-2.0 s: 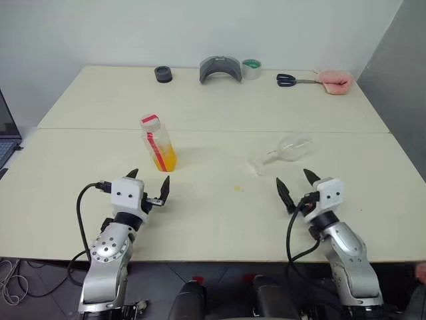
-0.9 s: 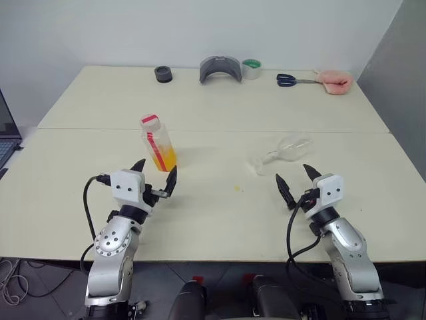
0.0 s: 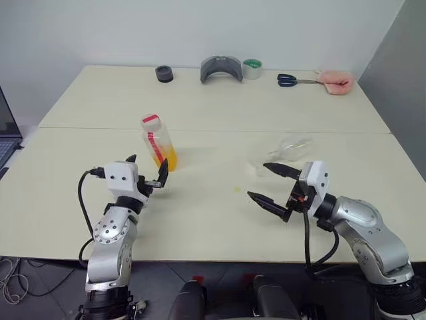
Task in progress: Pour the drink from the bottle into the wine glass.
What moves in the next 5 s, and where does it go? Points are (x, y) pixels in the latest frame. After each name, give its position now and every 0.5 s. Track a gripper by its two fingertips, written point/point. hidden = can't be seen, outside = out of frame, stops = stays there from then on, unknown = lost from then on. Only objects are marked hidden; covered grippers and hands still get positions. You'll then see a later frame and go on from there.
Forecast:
clear bottle of orange drink: (159, 146) (159, 146) (159, 146) (159, 146) (159, 146) (159, 146) (159, 146) (163, 147) (167, 149) (206, 153) (241, 171)
bottle cap with red stripe: (150, 122) (150, 122) (150, 122) (150, 122) (150, 122) (150, 122) (150, 122) (156, 123) (160, 125) (203, 129) (242, 150)
left gripper: (136, 154)/(166, 158) (141, 149)/(170, 153) (146, 139)/(176, 143) (149, 130)/(179, 134) (146, 125)/(177, 129) (147, 125)/(178, 129) (148, 127)/(178, 131) (151, 128)/(175, 131) (155, 131)/(178, 133) (200, 135)/(220, 142) (248, 155)/(254, 171)
right gripper: (247, 192)/(263, 164) (240, 199)/(254, 169) (240, 197)/(254, 167) (240, 196)/(254, 165) (240, 195)/(254, 165) (240, 195)/(254, 165) (237, 191)/(252, 160) (237, 190)/(251, 159) (236, 187)/(252, 157) (250, 179)/(271, 155) (244, 162)/(268, 139)

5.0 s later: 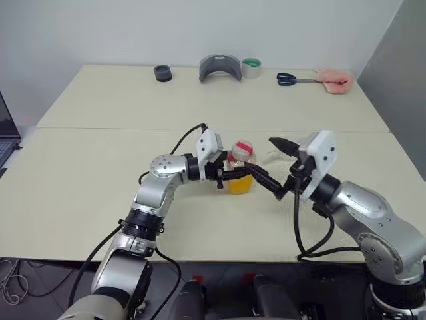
bottle cap with red stripe: (242, 150) (244, 150) (245, 149) (250, 152) (248, 145) (249, 146) (250, 148) (252, 152) (251, 150) stops
left gripper: (248, 155)/(254, 171) (249, 154)/(256, 172) (250, 154)/(258, 171) (255, 157)/(263, 174) (253, 151)/(261, 168) (254, 152)/(262, 169) (254, 154)/(263, 171) stops
right gripper: (244, 162)/(268, 139) (235, 155)/(255, 137) (232, 151)/(245, 138) (242, 164)/(247, 141) (247, 163)/(265, 135) (233, 145)/(259, 128) (235, 146)/(249, 134) (240, 160)/(248, 141) (241, 159)/(259, 138) (239, 145)/(265, 131) (238, 147)/(257, 135)

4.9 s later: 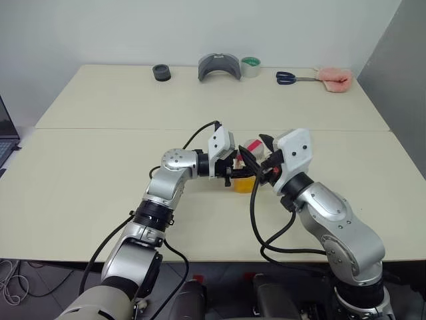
right gripper: (238, 145)/(259, 134) (238, 153)/(250, 139) (241, 160)/(257, 136) (238, 155)/(258, 128) (239, 146)/(264, 123) (243, 147)/(268, 124) (246, 149)/(270, 126) (251, 150)/(275, 127) (255, 149)/(280, 127) (260, 148)/(285, 127) (260, 152)/(283, 129)

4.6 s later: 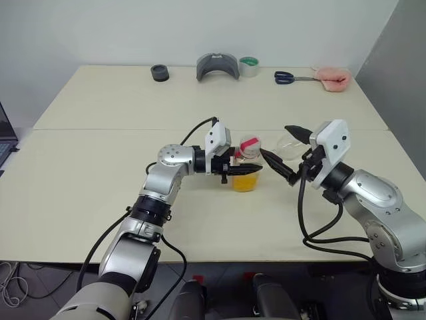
clear bottle of orange drink: (247, 167) (247, 167) (248, 167) (248, 167) (248, 167) (248, 167) (248, 168) (246, 168) (227, 156) (190, 133) (160, 128)
bottle cap with red stripe: (250, 145) (251, 145) (251, 145) (251, 145) (251, 145) (251, 145) (252, 143) (281, 150) (319, 172) (310, 191) hidden
left gripper: (255, 151)/(263, 167) (255, 151)/(263, 167) (255, 151)/(263, 167) (256, 151)/(264, 167) (256, 151)/(264, 167) (256, 151)/(264, 167) (256, 152)/(264, 169) (254, 153)/(261, 169) (232, 142)/(243, 155) (186, 119)/(204, 125) (151, 113)/(174, 117)
right gripper: (260, 149)/(284, 127) (260, 153)/(283, 130) (260, 158)/(282, 133) (252, 159)/(273, 132) (238, 152)/(257, 125) (234, 154)/(252, 131) (237, 147)/(248, 131) (267, 151)/(279, 139) (300, 166)/(317, 156) (278, 176)/(301, 157) (234, 169)/(253, 144)

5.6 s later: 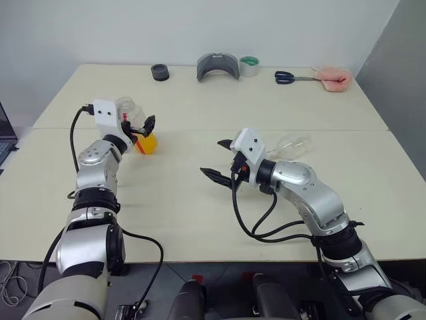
clear wine glass: (280, 151) (280, 151) (280, 151) (280, 151) (280, 151) (280, 151) (280, 149) (281, 141) (268, 124) (250, 130) (226, 131)
left gripper: (125, 111)/(154, 115) (125, 128)/(154, 132) (132, 149)/(159, 155) (159, 163)/(182, 176) (193, 161)/(208, 185) (200, 163)/(213, 189) (204, 162)/(217, 189) (205, 162)/(218, 188) (203, 159)/(217, 183) (188, 156)/(205, 179) (170, 148)/(191, 170)
right gripper: (200, 168)/(217, 143) (204, 173)/(221, 147) (228, 176)/(247, 156) (258, 163)/(274, 158) (261, 148)/(266, 157) (262, 145)/(269, 160) (263, 141)/(267, 156) (264, 141)/(267, 149) (260, 141)/(268, 139) (244, 144)/(252, 142) (223, 145)/(230, 142)

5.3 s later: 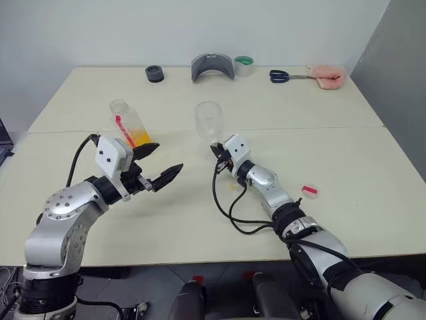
clear bottle of orange drink: (132, 129) (132, 129) (132, 129) (133, 129) (136, 128) (137, 128) (137, 128) (137, 128) (142, 124) (161, 111) (180, 99)
left gripper: (160, 144)/(183, 164) (160, 136)/(184, 156) (162, 127)/(187, 148) (146, 156)/(173, 169) (131, 153)/(159, 162) (122, 139)/(150, 146) (121, 130)/(148, 136) (123, 125)/(150, 130) (133, 120)/(154, 124) (157, 102)/(175, 113) (182, 84)/(197, 102)
right gripper: (210, 146)/(218, 143) (205, 151)/(219, 142) (199, 157)/(220, 142) (225, 181)/(242, 160) (226, 189)/(241, 162) (222, 199)/(235, 168) (220, 202)/(232, 169) (218, 199)/(230, 165) (218, 191)/(231, 158) (225, 169)/(242, 140) (232, 146)/(254, 122)

